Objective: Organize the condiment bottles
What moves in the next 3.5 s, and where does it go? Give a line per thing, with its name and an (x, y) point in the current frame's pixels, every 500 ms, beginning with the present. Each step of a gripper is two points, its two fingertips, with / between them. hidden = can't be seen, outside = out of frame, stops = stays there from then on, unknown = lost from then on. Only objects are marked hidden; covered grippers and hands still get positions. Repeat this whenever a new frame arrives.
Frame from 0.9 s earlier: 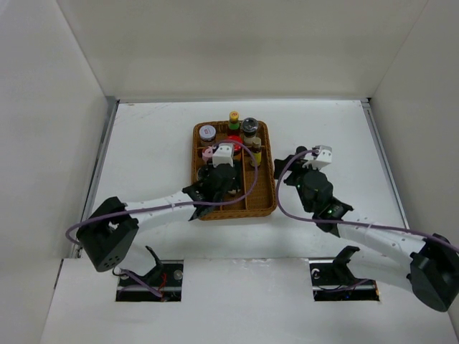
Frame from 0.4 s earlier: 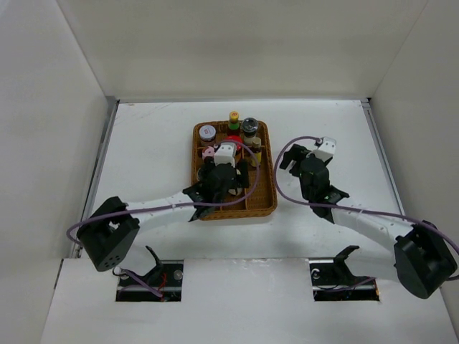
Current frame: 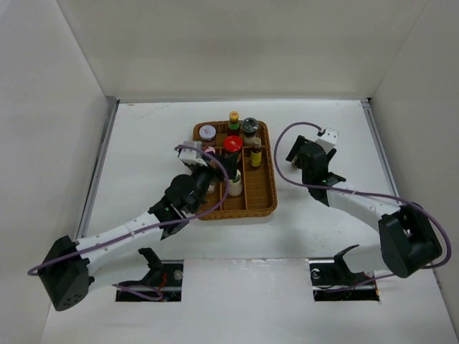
small dark-capped spice jar: (298, 159) (298, 159) (298, 159) hidden (263, 170) hidden hidden (260, 178)
robot's left gripper: (212, 151)/(236, 153) (176, 157)/(198, 152) (161, 169)/(178, 158) (159, 172)/(178, 159) (159, 175)/(178, 161) stops
robot's right gripper: (294, 148)/(314, 156) (297, 146)/(314, 153) (298, 149)/(308, 152) (289, 141)/(299, 143) (262, 159)/(272, 158) (256, 173)/(266, 171) (250, 172)/(268, 170) (262, 153)/(286, 153)

